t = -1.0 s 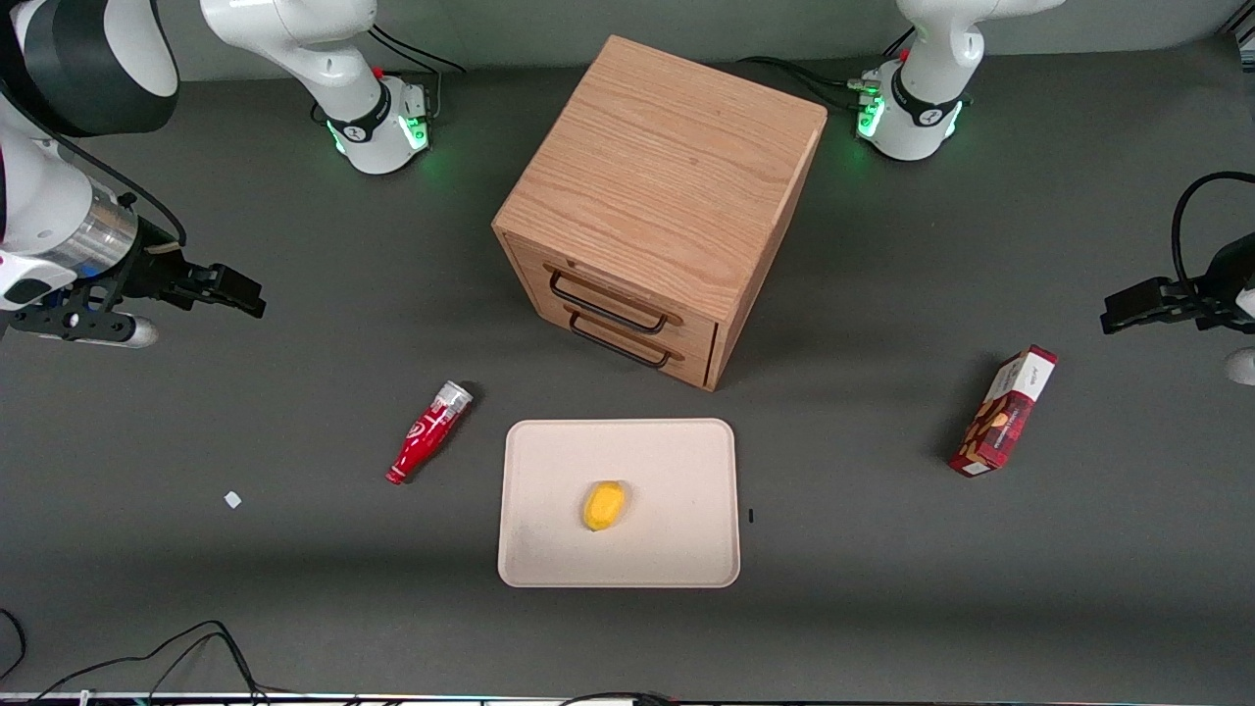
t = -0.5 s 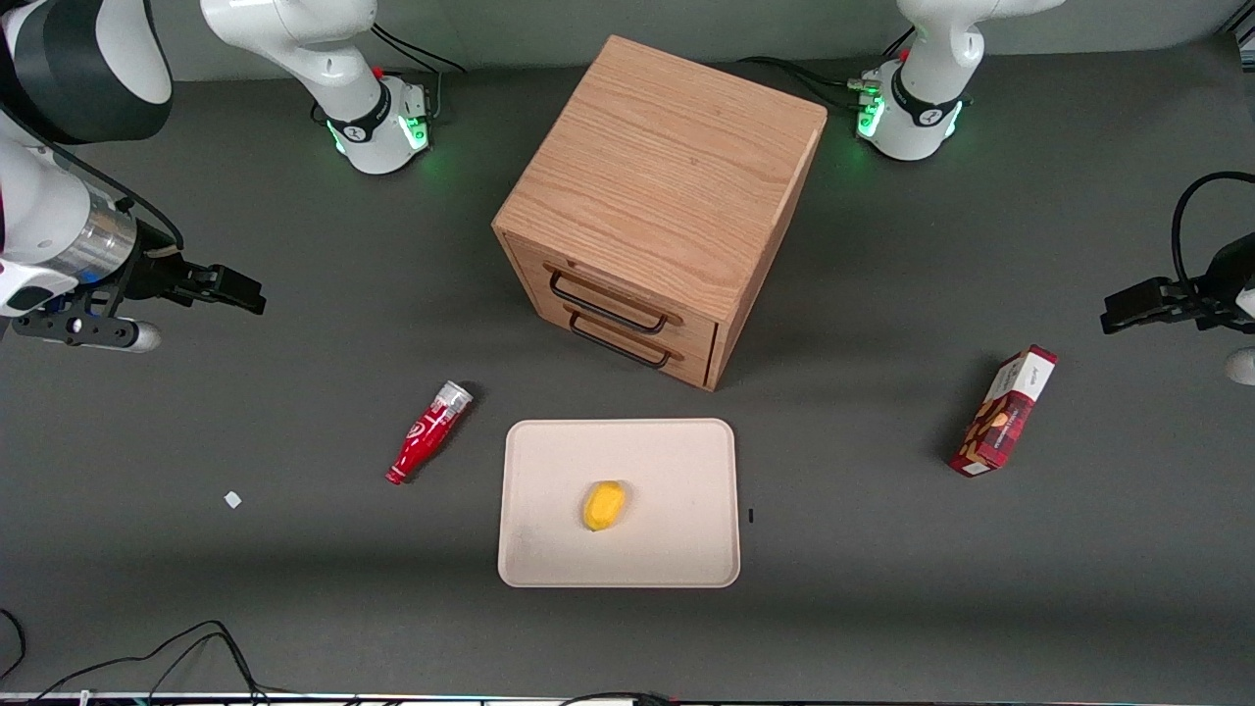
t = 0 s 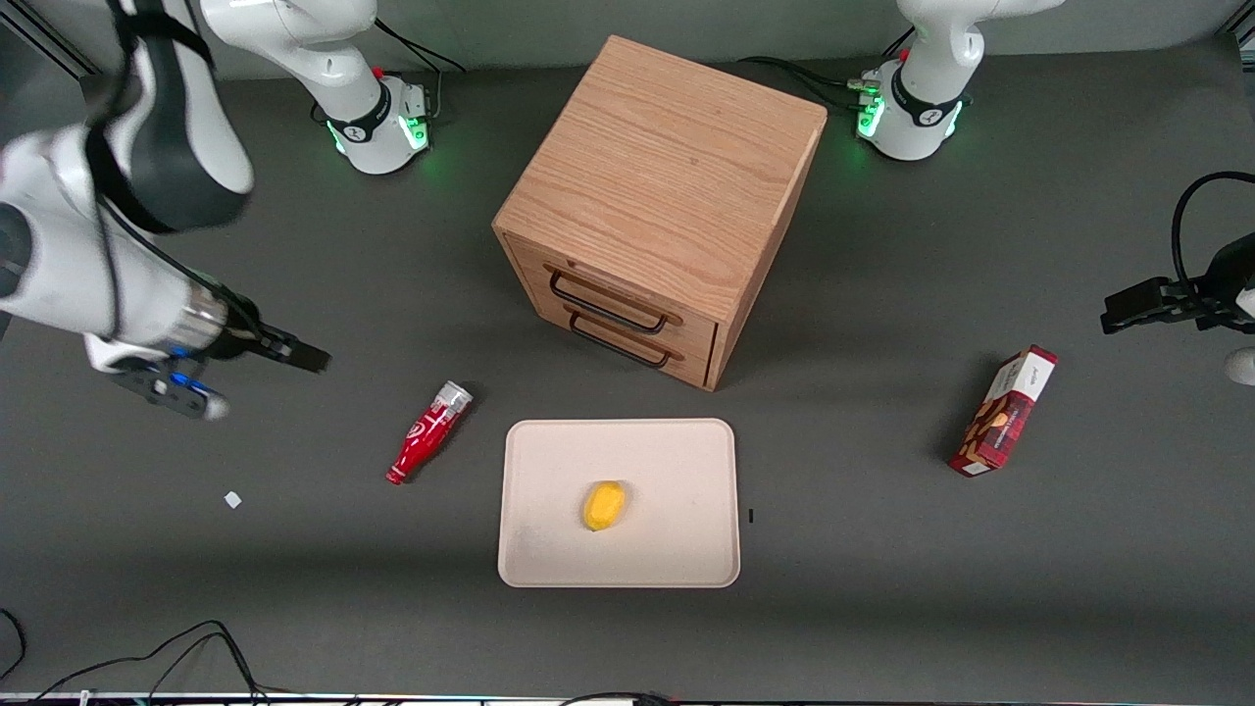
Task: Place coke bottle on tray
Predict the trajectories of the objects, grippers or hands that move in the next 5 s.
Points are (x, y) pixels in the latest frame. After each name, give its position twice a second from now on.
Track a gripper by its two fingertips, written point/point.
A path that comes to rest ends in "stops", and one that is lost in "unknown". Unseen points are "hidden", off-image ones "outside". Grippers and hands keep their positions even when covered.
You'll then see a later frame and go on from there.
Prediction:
red coke bottle: (429, 431) (429, 431) (429, 431) (429, 431) (429, 431) (425, 432) (421, 433) (418, 435) (419, 446) (421, 456) (441, 470)
gripper: (273, 341)/(328, 364) (386, 401)/(429, 428) (406, 405)/(445, 432) (416, 418)/(452, 445) (416, 420)/(452, 448) (420, 423)/(450, 446) (425, 427)/(446, 443) (405, 427)/(427, 444) (350, 411)/(376, 432) (364, 428)/(391, 448) (474, 470)/(504, 483)

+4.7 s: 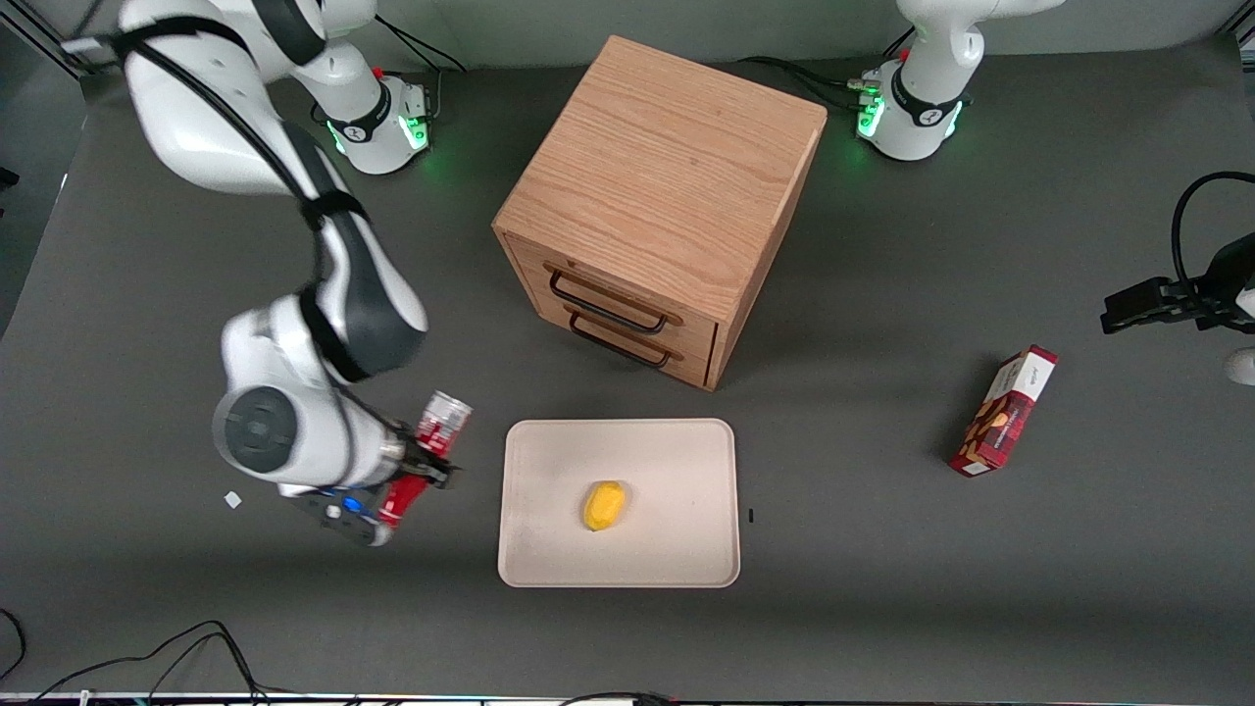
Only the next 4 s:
red coke bottle: (422, 461) (456, 477) (491, 492) (526, 508) stops
gripper: (418, 449)/(447, 466) (498, 486)/(527, 494) (512, 504)/(541, 505) (504, 508)/(546, 508) (496, 511)/(549, 511) (494, 510)/(547, 510) (441, 496)/(498, 503) (340, 429)/(400, 437) (249, 334)/(314, 336)

